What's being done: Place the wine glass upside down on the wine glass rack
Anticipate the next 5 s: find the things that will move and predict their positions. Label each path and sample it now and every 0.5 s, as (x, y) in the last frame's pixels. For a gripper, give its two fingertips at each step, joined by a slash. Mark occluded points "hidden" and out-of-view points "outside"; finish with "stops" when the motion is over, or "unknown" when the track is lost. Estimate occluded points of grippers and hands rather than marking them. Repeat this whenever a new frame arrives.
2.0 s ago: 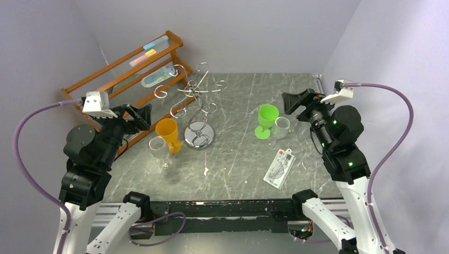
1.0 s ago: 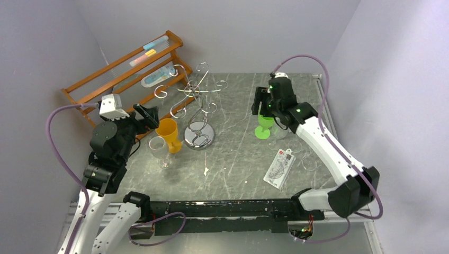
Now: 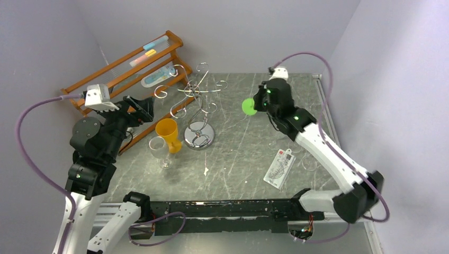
green plastic wine glass: (262, 105) (276, 86) (275, 81) (266, 81) (264, 83) (263, 82) (252, 90) (248, 111) (245, 115) (249, 112) (249, 94)
robot's left gripper: (129, 100)/(152, 97) (173, 76)/(185, 80) (232, 83)/(237, 85) (248, 75)/(254, 74) (253, 67)/(254, 68) (253, 66)/(253, 67) (249, 75)/(250, 76) (253, 105)/(254, 106) (251, 111)/(252, 112) (245, 107)/(251, 118) (220, 95)/(235, 109)
robot's right gripper: (255, 97)/(255, 97) (281, 90)/(281, 90) (292, 88)/(292, 88) (280, 90)/(280, 90) (276, 96)/(276, 96) (272, 100)/(275, 94) (280, 105)/(290, 102) (263, 103)/(272, 96) (252, 100)/(254, 101) (253, 99)/(253, 99) (258, 79)/(258, 79)

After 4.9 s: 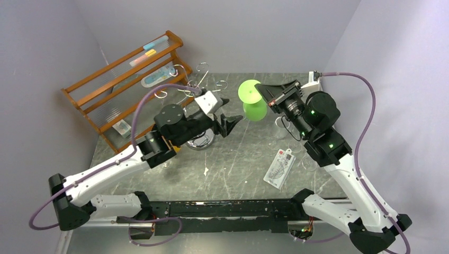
green plastic wine glass: (253, 101) (238, 78) (218, 62) (201, 64) (199, 71) (204, 73) (211, 71) (211, 72) (208, 79) (206, 82) (205, 83)
robot's left gripper: (229, 100)/(242, 116) (184, 83)/(207, 93) (159, 87)/(184, 93) (157, 96)/(181, 98) (155, 97)/(180, 99) (156, 98)/(181, 100) (156, 99)/(181, 101) (156, 100)/(180, 102) (156, 100)/(180, 102) (156, 102)/(181, 104) (156, 114)/(180, 116)
robot's right gripper: (257, 85)/(257, 85) (242, 60)/(242, 60) (215, 42)/(215, 42) (195, 49)/(195, 49) (192, 57)/(192, 57) (195, 62)/(195, 62) (204, 55)/(204, 55) (201, 57)/(201, 57) (197, 56)/(205, 59) (210, 53)/(222, 56) (248, 84)/(262, 87)

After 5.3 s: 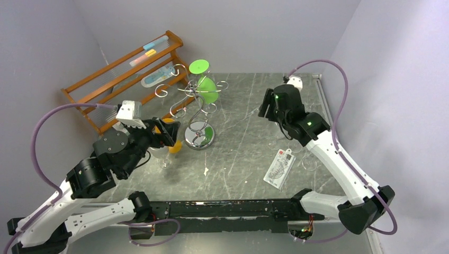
clear wine glass: (280, 130) (280, 130) (280, 130) (279, 129) (277, 122) (281, 98) (290, 84) (293, 81) (292, 80) (285, 79) (275, 85)
robot's left gripper: (157, 120)/(178, 122) (165, 130)/(185, 133) (173, 133)/(191, 138) (179, 137)/(196, 141) (179, 127)/(195, 131) (208, 105)/(221, 105) (240, 91)/(248, 82) (264, 72)/(269, 63) (275, 66)/(277, 58) (278, 54)/(278, 54) (270, 60)/(271, 60)
robot's right gripper: (262, 107)/(276, 110) (269, 115)/(281, 118) (271, 123)/(281, 124) (272, 124)/(272, 124) (271, 116)/(271, 116) (286, 97)/(286, 97) (305, 93)/(305, 93) (308, 94)/(308, 94) (308, 94)/(308, 94) (300, 94)/(300, 94) (301, 104)/(311, 101)

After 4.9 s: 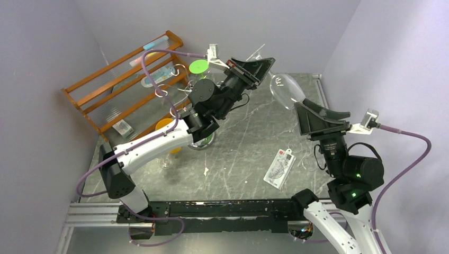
clear wine glass: (280, 82) (264, 91) (260, 107) (256, 119) (255, 123) (257, 121) (260, 118) (263, 116) (263, 115) (260, 114) (257, 113)
robot's left gripper: (273, 58)/(273, 58) (270, 73)/(271, 73) (271, 98)/(271, 99) (268, 107)/(269, 108) (266, 109)/(268, 113) (263, 109)/(267, 119) (258, 103)/(266, 121) (249, 101)/(256, 111) (246, 87)/(250, 82) (258, 96)/(261, 90) (253, 101)/(256, 94)
robot's right gripper: (298, 102)/(305, 98) (282, 104)/(296, 94) (259, 115)/(264, 107) (252, 115)/(254, 110) (253, 115)/(253, 115) (252, 117)/(252, 117) (256, 114)/(256, 113) (265, 107)/(265, 107) (263, 111)/(263, 111) (258, 112)/(258, 111) (254, 112)/(254, 112)

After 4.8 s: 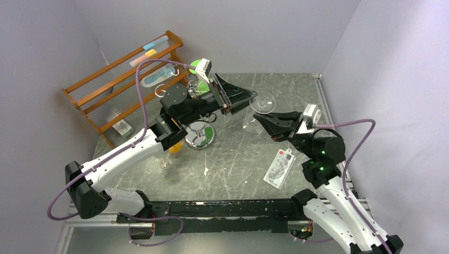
clear wine glass: (257, 114) (255, 113) (254, 113) (251, 111) (245, 99) (243, 84) (237, 80) (222, 83) (213, 88) (213, 93) (213, 94)
robot's left gripper: (255, 99)/(257, 93) (253, 102)/(254, 98) (252, 102)/(252, 102) (247, 104)/(247, 104) (240, 93)/(240, 93) (239, 75)/(240, 75) (238, 66)/(238, 66) (219, 70)/(219, 70) (212, 71)/(212, 70) (211, 75)/(211, 75) (214, 80)/(214, 80)
robot's right gripper: (256, 112)/(256, 111) (253, 112)/(253, 112) (252, 113)/(253, 111) (253, 123)/(262, 113) (261, 115)/(265, 111) (257, 95)/(261, 96) (260, 90)/(265, 93) (261, 90)/(265, 94) (264, 92)/(267, 96) (263, 94)/(267, 98) (263, 96)/(266, 100)

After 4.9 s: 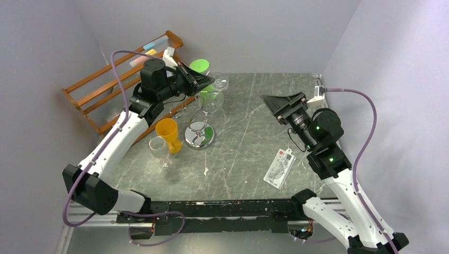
clear wine glass: (213, 95) (215, 93) (218, 91) (219, 90) (215, 93) (223, 98) (218, 98) (220, 95) stops
robot's left gripper: (213, 79)/(213, 79) (218, 82)/(219, 82) (222, 78)/(222, 78) (220, 76)/(220, 75) (215, 78)/(216, 78) (208, 82)/(215, 77) (195, 86)/(208, 82) (156, 99)/(175, 99) (146, 126)/(161, 125) (154, 148)/(168, 147) (161, 141)/(172, 140)
robot's right gripper: (263, 95)/(266, 99) (265, 97)/(268, 101) (266, 97)/(269, 101) (267, 96)/(270, 101) (266, 97)/(269, 101) (264, 100)/(268, 105) (265, 102)/(273, 107) (254, 111)/(263, 114) (247, 112)/(255, 114) (243, 130)/(249, 134) (242, 133)/(248, 138)

